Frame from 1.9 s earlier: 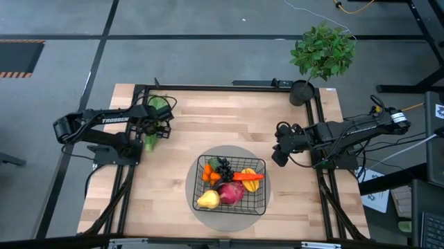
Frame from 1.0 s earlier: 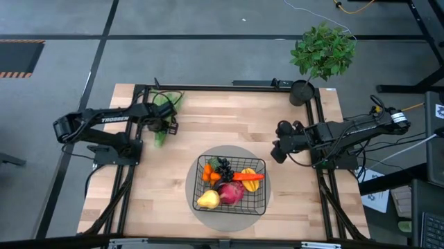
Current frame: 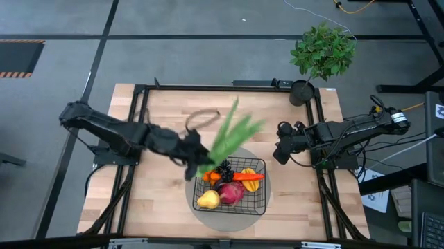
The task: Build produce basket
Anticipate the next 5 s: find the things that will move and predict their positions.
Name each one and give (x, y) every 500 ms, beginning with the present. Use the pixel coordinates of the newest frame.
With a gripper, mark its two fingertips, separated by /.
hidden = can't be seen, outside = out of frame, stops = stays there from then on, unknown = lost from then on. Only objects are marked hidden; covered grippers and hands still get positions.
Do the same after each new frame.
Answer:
green corn in husk: (226, 142) (231, 155) (235, 168) (238, 176) (238, 178) stops
robot's left gripper: (215, 156)/(215, 160) (223, 184)/(223, 188) (220, 182)/(219, 186) (219, 180)/(219, 190) (219, 180)/(218, 194) (221, 180)/(219, 195) (214, 181)/(213, 196) (185, 161)/(183, 177) (170, 149)/(166, 163) (161, 148)/(153, 163) (166, 148)/(159, 162)
robot's right gripper: (276, 145)/(280, 139) (279, 145)/(283, 139) (283, 145)/(287, 140) (287, 145)/(291, 140) (287, 146)/(291, 141) (287, 146)/(291, 141) (286, 149)/(291, 144) (283, 153)/(284, 146) (294, 145)/(295, 138) (292, 161)/(288, 153) (287, 164)/(283, 156)

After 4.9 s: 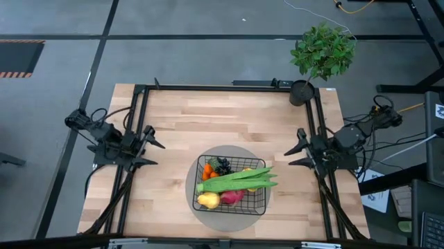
robot's left gripper: (164, 148)/(158, 162) (170, 149)/(163, 163) (172, 150)/(165, 164) (174, 151)/(167, 164) stops
robot's right gripper: (289, 164)/(285, 155) (284, 165)/(280, 157) (279, 161)/(276, 154) (274, 159)/(272, 152) (274, 150)/(274, 143) stops

